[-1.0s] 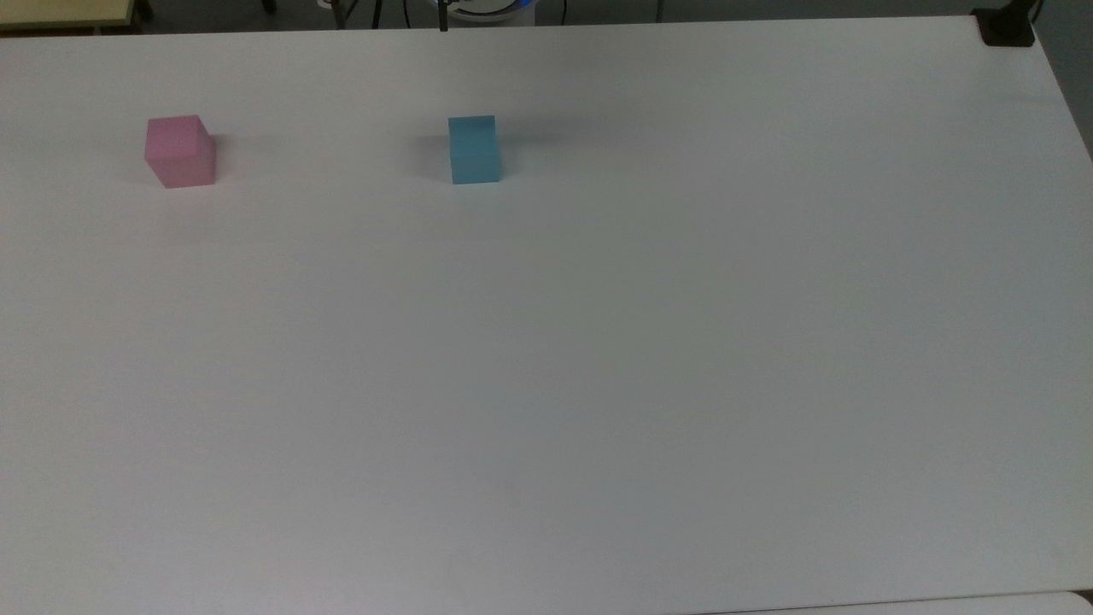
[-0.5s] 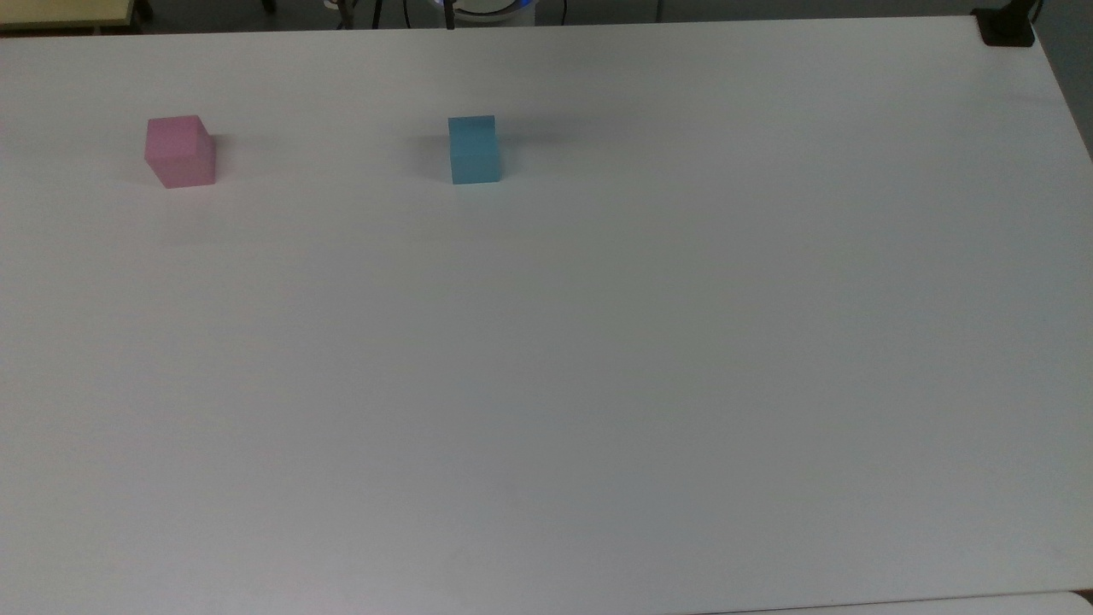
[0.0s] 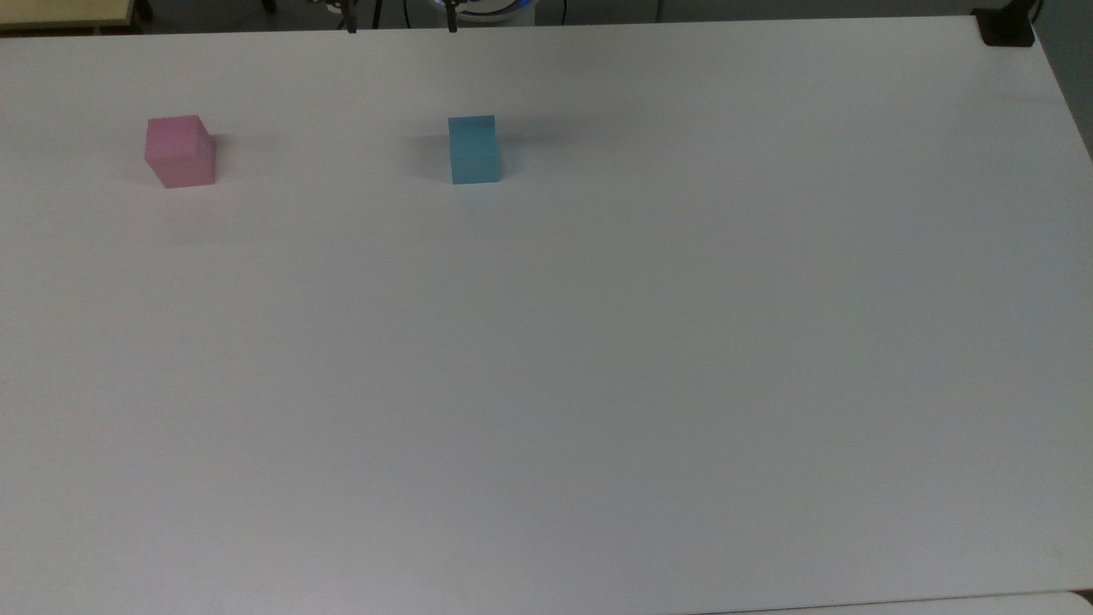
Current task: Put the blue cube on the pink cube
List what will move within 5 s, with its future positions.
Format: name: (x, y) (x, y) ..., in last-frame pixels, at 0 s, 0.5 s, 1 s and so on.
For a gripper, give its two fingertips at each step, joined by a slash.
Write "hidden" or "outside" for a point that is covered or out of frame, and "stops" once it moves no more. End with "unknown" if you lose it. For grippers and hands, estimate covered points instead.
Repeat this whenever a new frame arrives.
blue cube: (475, 149) (475, 149) (475, 149) (472, 148) (467, 147) (350, 110) (209, 80) (157, 119) (139, 116) (147, 123) (148, 125)
black robot gripper: (352, 32)/(453, 31) (396, 100)/(481, 94) (433, 135)/(511, 127) (440, 147)/(510, 140) (439, 148)/(495, 140) (322, 110)/(380, 105) (180, 80)/(245, 78) (129, 118)/(188, 118) (111, 116)/(169, 115) (118, 123)/(178, 121) (119, 124)/(181, 122)

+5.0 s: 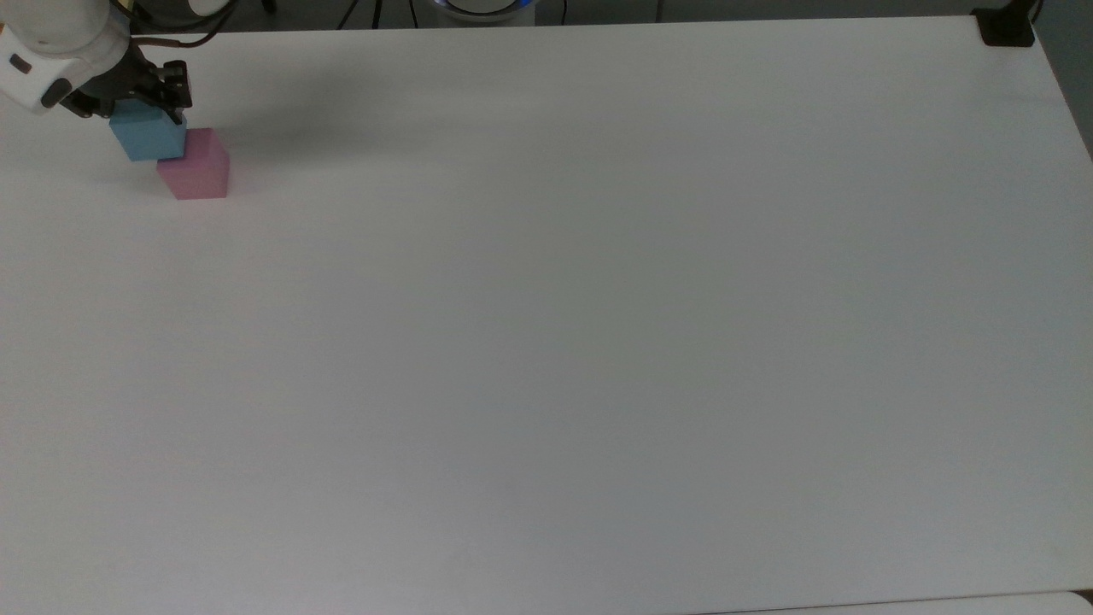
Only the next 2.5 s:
blue cube: (147, 125) (163, 133) (179, 137) stops
black robot gripper: (118, 123)/(179, 121) (134, 133)/(195, 131) (146, 137)/(211, 129) (145, 136)/(224, 124) (182, 88)/(275, 82) (255, 26)/(355, 29)

